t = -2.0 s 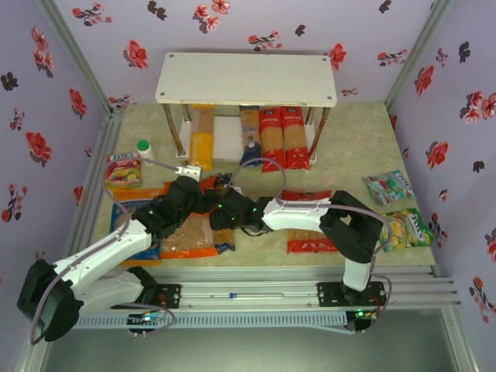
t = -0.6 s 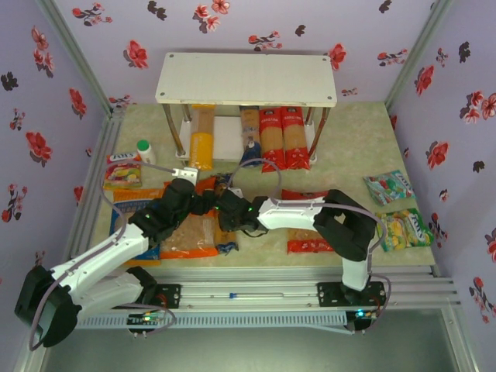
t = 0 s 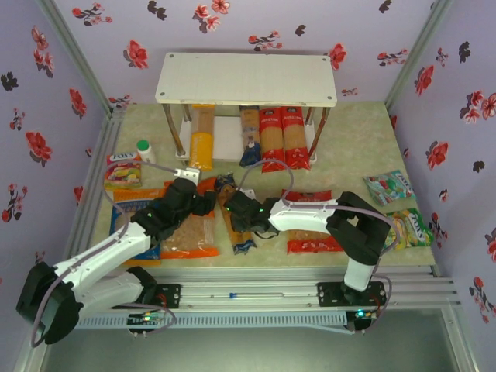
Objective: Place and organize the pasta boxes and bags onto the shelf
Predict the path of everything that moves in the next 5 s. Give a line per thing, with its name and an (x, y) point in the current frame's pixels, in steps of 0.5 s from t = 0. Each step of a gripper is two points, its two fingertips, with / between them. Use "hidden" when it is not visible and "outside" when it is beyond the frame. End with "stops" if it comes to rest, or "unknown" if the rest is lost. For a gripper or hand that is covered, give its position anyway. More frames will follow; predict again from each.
dark blue spaghetti pack: (235, 214) (239, 215) (239, 215) (240, 214) (240, 213) (244, 205) (239, 172) (233, 139) (225, 132) stops
robot's left gripper: (188, 188)/(210, 192) (189, 190)/(212, 194) (189, 189)/(213, 193) (189, 188)/(212, 192) (185, 183)/(209, 186) (185, 179)/(209, 182) (180, 178)/(205, 182) stops
robot's right gripper: (238, 221)/(248, 220) (241, 228)/(263, 222) (235, 235)/(258, 227) (240, 235)/(255, 228) (243, 233)/(251, 230) (246, 228)/(254, 226) (242, 190)/(250, 189) (228, 158)/(235, 159) (219, 152)/(226, 153) (224, 150)/(231, 151) (223, 149)/(231, 150)

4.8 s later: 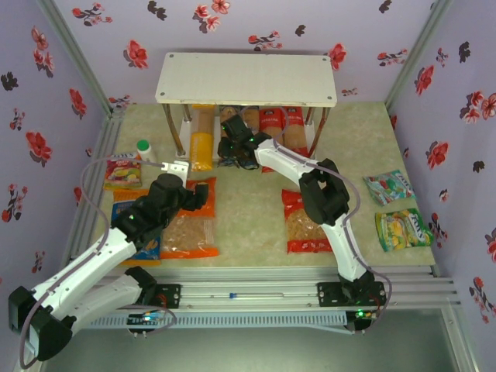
orange pasta bag: (189, 218) (189, 218) (189, 218) (189, 218) (189, 218) (189, 218) (193, 218) (209, 218) (228, 217) (247, 217) (247, 217)
robot's left gripper: (177, 180)/(202, 184) (176, 180)/(203, 184) (175, 179)/(202, 183) (167, 182)/(194, 184) (165, 184)/(192, 184) (165, 185)/(192, 186) (168, 186)/(194, 187) (171, 190)/(196, 191) (172, 190)/(197, 191) (167, 185)/(192, 185) (157, 176)/(182, 176)
robot's right gripper: (224, 150)/(231, 151) (222, 146)/(233, 148) (219, 144)/(234, 147) (235, 156)/(250, 158) (212, 219)/(228, 215) (201, 225)/(216, 223) (209, 223)/(209, 223) (241, 222)/(242, 222) (263, 222)/(267, 222) (260, 207)/(277, 205) (198, 222)/(213, 218)

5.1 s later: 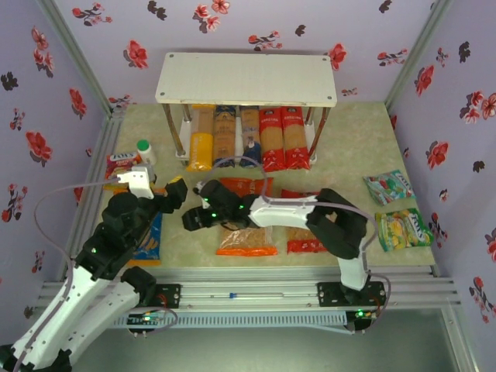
blue and orange pasta bag: (136, 226) (136, 226) (136, 226) (140, 225) (164, 220) (183, 217) (191, 217) stops
robot's left gripper: (156, 176)/(181, 176) (155, 175)/(180, 176) (155, 175)/(180, 176) (155, 175)/(180, 176) (158, 176)/(184, 177) (174, 186)/(198, 188) (179, 198)/(202, 200) (188, 200)/(213, 204) (187, 197)/(211, 200) stops
robot's right gripper: (186, 222)/(201, 217) (161, 219)/(177, 214) (150, 231)/(166, 225) (154, 229)/(156, 228) (178, 223)/(178, 223) (210, 219)/(210, 219) (220, 208)/(238, 201) (288, 211)/(317, 208) (301, 215)/(329, 217) (298, 218)/(321, 220) (306, 214)/(307, 214)

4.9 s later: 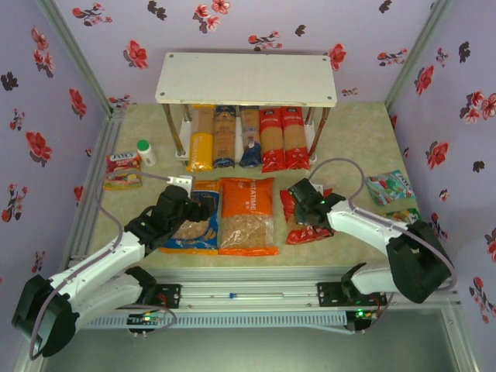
red pasta bag: (308, 215) (315, 222) (336, 203) (338, 120) (319, 68) (318, 64) (312, 71) stops
robot's left gripper: (185, 196)/(210, 198) (185, 195)/(209, 198) (185, 193)/(209, 196) (188, 183)/(213, 186) (190, 183)/(214, 186) (187, 182)/(211, 184) (187, 182)/(211, 185) (186, 184)/(211, 186) (185, 183)/(210, 185) (185, 184)/(209, 186) (178, 197)/(203, 198)
robot's right gripper: (304, 215)/(310, 216) (313, 220)/(315, 220) (336, 199)/(338, 200) (343, 118)/(346, 118) (318, 62)/(321, 62) (314, 58)/(316, 58) (304, 66)/(312, 68) (294, 65)/(322, 71) (329, 61)/(331, 61) (325, 80)/(325, 80) (318, 84)/(336, 88)

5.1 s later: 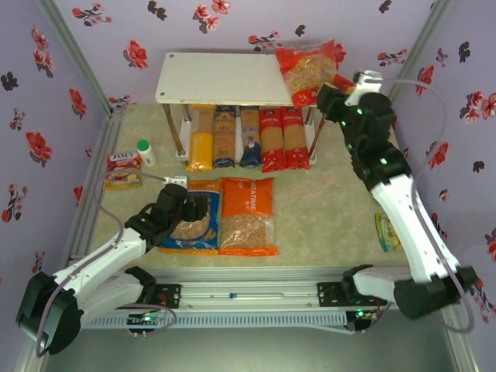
blue and orange pasta bag: (191, 217) (191, 217) (193, 215) (195, 208) (192, 211) (193, 188) (193, 135) (187, 98) (181, 61) (185, 57) (190, 59)
robot's left gripper: (177, 199)/(202, 200) (178, 212)/(205, 213) (181, 215)/(207, 216) (196, 209)/(196, 209) (190, 213)/(190, 213) (188, 190)/(188, 190) (184, 125)/(184, 125) (192, 76)/(192, 76) (177, 55)/(177, 55) (180, 56)/(180, 56) (185, 53)/(185, 53)
robot's right gripper: (327, 86)/(347, 90) (304, 138)/(323, 139) (295, 154)/(314, 155) (295, 156)/(314, 156) (295, 159)/(314, 159) (292, 159)/(310, 160) (277, 164)/(295, 165) (271, 162)/(289, 162) (264, 163)/(282, 162) (260, 163)/(278, 162) (257, 164)/(275, 163)

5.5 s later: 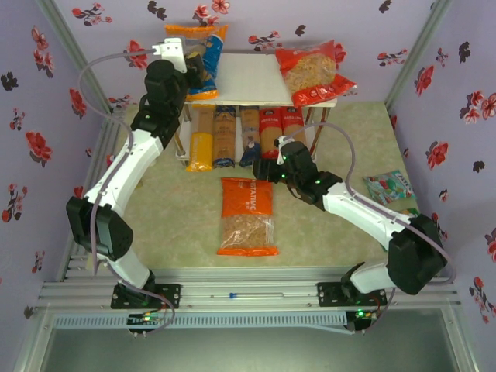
orange pasta bag: (247, 217) (247, 217) (247, 217) (247, 217) (245, 215) (244, 212) (243, 208) (248, 211) (250, 197) (251, 155) (251, 113)
robot's left gripper: (185, 55)/(195, 54) (185, 59)/(210, 59) (168, 59)/(203, 65) (176, 132)/(204, 138) (180, 185)/(205, 188) (177, 192)/(202, 195) (175, 193)/(201, 196) (177, 192)/(201, 194) (179, 197)/(201, 198) stops
robot's right gripper: (257, 165)/(274, 164) (256, 165)/(274, 164) (253, 171)/(273, 169) (244, 205)/(265, 201) (234, 213)/(260, 211) (231, 210)/(256, 209) (234, 212)/(250, 210) (244, 212)/(244, 212) (254, 216)/(257, 216) (267, 182)/(270, 181) (252, 112)/(255, 111)

